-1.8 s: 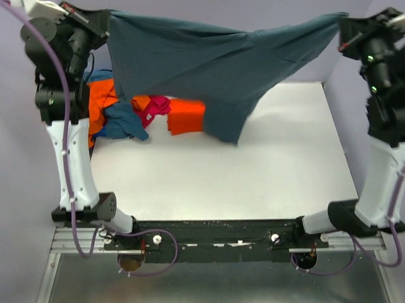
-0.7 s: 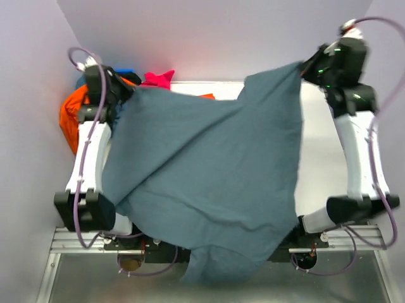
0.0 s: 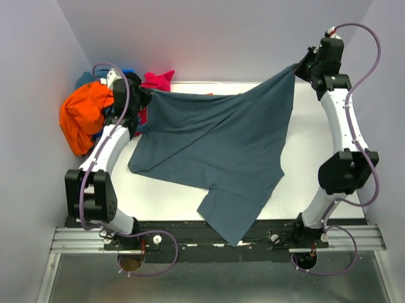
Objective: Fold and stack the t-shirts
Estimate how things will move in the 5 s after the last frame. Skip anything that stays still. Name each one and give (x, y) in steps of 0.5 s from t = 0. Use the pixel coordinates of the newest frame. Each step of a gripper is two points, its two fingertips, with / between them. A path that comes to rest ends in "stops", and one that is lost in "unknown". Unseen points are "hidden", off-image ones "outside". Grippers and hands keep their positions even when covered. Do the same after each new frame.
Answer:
slate blue t-shirt: (217, 150) (214, 151) (214, 151) (215, 152) (220, 152) (229, 152) (234, 151) stops
folded orange t-shirt: (192, 114) (192, 114) (192, 114) (193, 114) (193, 114) (199, 117) (203, 118) stops
robot's left gripper: (149, 89)/(149, 89) (151, 73)/(163, 59) (137, 109)/(151, 94) (133, 137)/(147, 121) (132, 138)/(147, 123) (152, 128)/(162, 118) (163, 118)/(172, 111) (168, 129)/(174, 125) (170, 126)/(174, 123) (168, 123)/(168, 123) (162, 125)/(169, 121)
robot's right gripper: (295, 67)/(295, 67) (277, 72)/(292, 82) (282, 143)/(292, 151) (276, 170)/(284, 177) (282, 174)/(282, 174) (311, 168)/(311, 168) (305, 150)/(312, 159) (295, 154)/(302, 160) (293, 155)/(299, 161) (290, 157)/(296, 163) (288, 165)/(294, 171)

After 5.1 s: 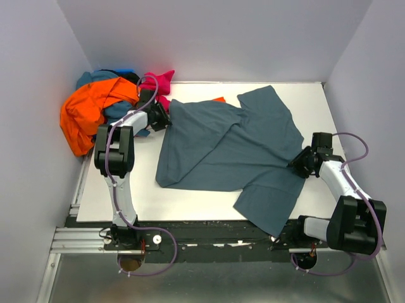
robot's left gripper: (164, 128)/(172, 123) (170, 125)/(175, 122) (162, 121)/(167, 118) (169, 126)/(175, 123) (171, 125)/(176, 123) (171, 127)/(175, 124) (172, 127)/(176, 124) (173, 127)/(176, 126) (175, 126)/(175, 126) (168, 116)/(168, 116) (168, 114)/(168, 114)
robot's right gripper: (288, 166)/(294, 171) (288, 166)/(293, 171) (287, 166)/(292, 171) (286, 165)/(290, 170) (285, 165)/(290, 170) (284, 165)/(289, 170) (284, 165)/(288, 170) (283, 165)/(288, 170) (283, 165)/(288, 170) (284, 166)/(288, 171) (292, 176)/(299, 184)

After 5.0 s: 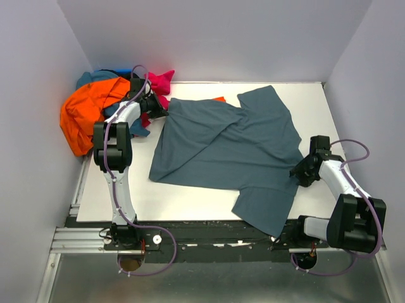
robot's left gripper: (168, 114)/(168, 114) (168, 114)/(168, 114) (161, 111)/(161, 111) (158, 110)/(164, 104) (158, 122)/(170, 113) (148, 155)/(161, 144) (143, 177)/(151, 169) (147, 185)/(154, 178) (151, 179)/(152, 178) (150, 175)/(150, 175) (152, 169)/(152, 169)
robot's right gripper: (292, 176)/(298, 183) (295, 187)/(299, 192) (298, 192)/(298, 192) (300, 188)/(302, 190) (292, 187)/(298, 194) (271, 186)/(279, 191) (266, 187)/(274, 191) (272, 184)/(280, 190) (281, 188)/(290, 195) (288, 197)/(295, 204) (279, 200)/(286, 206)

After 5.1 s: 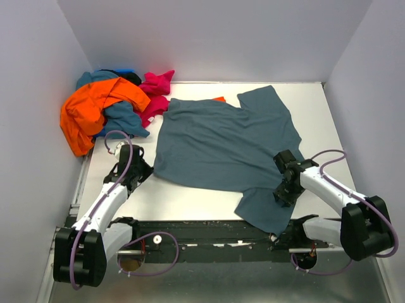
slate blue t-shirt: (234, 151) (234, 150) (234, 146) (234, 139) (234, 134) (234, 131) stops
robot's left gripper: (152, 169)/(152, 169) (152, 168)/(152, 168) (153, 158)/(153, 158) (157, 146)/(157, 146) (156, 140)/(156, 140) (155, 131)/(155, 131) (157, 125)/(157, 125) (154, 129)/(161, 119) (149, 142)/(155, 134) (152, 149)/(157, 141) (153, 149)/(158, 142)
robot's right gripper: (278, 200)/(284, 206) (279, 201)/(279, 201) (279, 178)/(279, 178) (286, 164)/(286, 164) (284, 148)/(284, 148) (284, 137)/(284, 137) (283, 134)/(283, 134) (282, 129)/(292, 137) (299, 164)/(303, 171) (298, 165)/(302, 172) (300, 168)/(300, 168)

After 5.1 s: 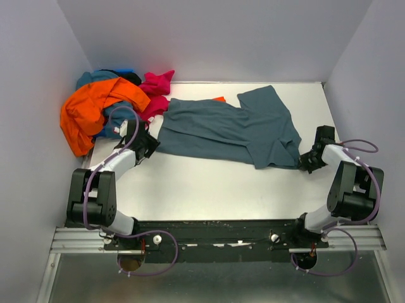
slate blue t-shirt: (234, 129) (234, 129) (234, 129) (235, 127) (239, 118) (235, 125) (234, 127) (241, 114) (241, 114) (231, 141) (225, 156)
robot's left gripper: (154, 150)/(159, 143) (157, 153)/(162, 146) (155, 152)/(159, 147) (160, 146)/(160, 146) (153, 110)/(153, 110) (149, 147)/(149, 147) (147, 126)/(147, 126) (146, 104)/(146, 104) (138, 89)/(138, 89) (139, 153)/(139, 153) (136, 184)/(140, 177)
robot's right gripper: (300, 168)/(300, 168) (300, 169)/(300, 169) (299, 169)/(299, 169) (299, 169)/(299, 169) (313, 132)/(313, 132) (301, 166)/(301, 166) (309, 143)/(309, 143) (321, 118)/(321, 118) (330, 104)/(330, 104) (310, 162)/(310, 162) (297, 186)/(301, 197)

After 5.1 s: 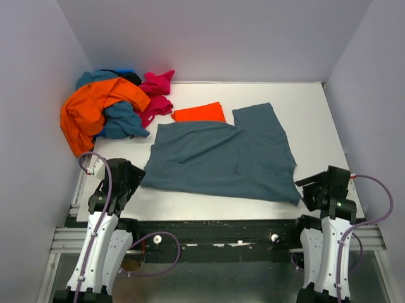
robot's left gripper: (132, 189)/(142, 171) (138, 154)/(152, 141) (157, 112)/(172, 104) (180, 110)/(188, 107) (196, 115)/(197, 114) (193, 115)/(194, 114) (193, 102)/(194, 102) (186, 99)/(190, 96) (171, 101)/(181, 95) (169, 114)/(178, 108) (174, 110)/(180, 107)
robot's right gripper: (297, 182)/(303, 198) (290, 146)/(298, 155) (260, 133)/(268, 138) (235, 145)/(241, 147) (222, 165)/(223, 166) (221, 174)/(221, 174) (222, 179)/(223, 179) (217, 151)/(221, 151) (219, 127)/(224, 128) (219, 129)/(224, 129) (223, 141)/(227, 142)

